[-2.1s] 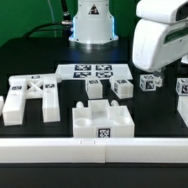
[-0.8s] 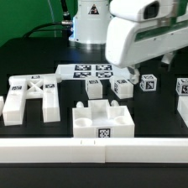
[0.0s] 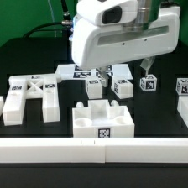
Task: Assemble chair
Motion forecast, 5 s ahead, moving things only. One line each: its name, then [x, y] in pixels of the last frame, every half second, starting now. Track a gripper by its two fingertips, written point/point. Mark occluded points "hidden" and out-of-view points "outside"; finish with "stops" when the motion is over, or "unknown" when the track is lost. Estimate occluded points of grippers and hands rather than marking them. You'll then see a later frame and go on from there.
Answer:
white chair seat: [103, 120] [103, 120] [103, 120] [103, 120] [103, 120] [103, 120] [102, 121] [103, 121] [123, 123] [145, 125] [156, 126]
gripper: [112, 84]/[140, 77] [109, 86]/[139, 80] [105, 92]/[140, 90] [102, 106]/[138, 102] [107, 116]/[142, 112] [108, 119]/[141, 115] [123, 117]/[126, 117] [124, 117]/[125, 117] [143, 119]/[145, 119] [168, 126]/[170, 126] [178, 127]/[180, 126]

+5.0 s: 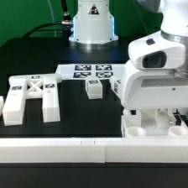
white threaded chair leg: [121, 87] [121, 87] [121, 87] [121, 87] [121, 87] [121, 87] [121, 87] [121, 87] [121, 87] [122, 87] [124, 83]
gripper: [178, 127]/[180, 126] [157, 122]/[183, 121] [140, 91]/[178, 89] [134, 90]/[170, 86] [110, 77]/[141, 72] [113, 77]/[143, 74] [110, 76]/[139, 74] [108, 81]/[136, 78] [112, 88]/[139, 86] [114, 91]/[136, 89] [120, 91]/[132, 89]

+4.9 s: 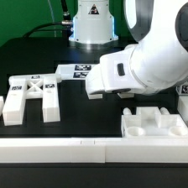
white threaded chair leg: [123, 87] [130, 70] [137, 60] [142, 60] [152, 66] [164, 71] [175, 76] [184, 82] [186, 89] [186, 94] [186, 101]
gripper: [120, 91]/[132, 89] [126, 74]/[139, 73] [130, 65]/[144, 64] [139, 58]/[154, 57] [143, 63]/[158, 62] [166, 63]/[182, 62] [173, 69]/outside [185, 72]/outside [186, 78]/outside outside [186, 87]/outside

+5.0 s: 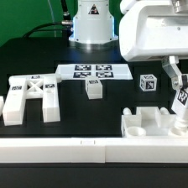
white chair seat: [156, 126] [157, 125] [158, 125] [157, 124] [160, 125] [163, 126] stops
white threaded chair leg: [186, 101] [186, 103] [186, 103] [186, 105] [186, 109] [186, 112] [186, 116] stops
gripper: [186, 87]/outside outside [186, 88]/outside [184, 92]/outside [186, 96]/outside outside [182, 97]/outside [182, 94]/outside [184, 90]/outside [184, 101]/outside [182, 98]/outside

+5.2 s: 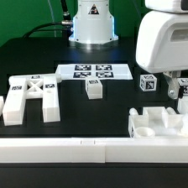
white threaded chair leg: [186, 116] [186, 116] [186, 116] [186, 116] [186, 116] [186, 116] [186, 116] [186, 115] [186, 113] [186, 112] [186, 110]
gripper: [181, 96]/outside [178, 96]/outside [176, 95]/outside [177, 100]/outside [183, 96]/outside [185, 103]/outside [184, 109]/outside outside outside outside [186, 105]/outside

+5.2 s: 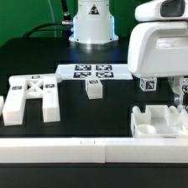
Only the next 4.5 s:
gripper: [186, 104]/outside [186, 104]/outside [184, 104]/outside [186, 105]/outside outside [174, 105]/outside [172, 107]/outside [178, 104]/outside [177, 99]/outside [177, 98]/outside

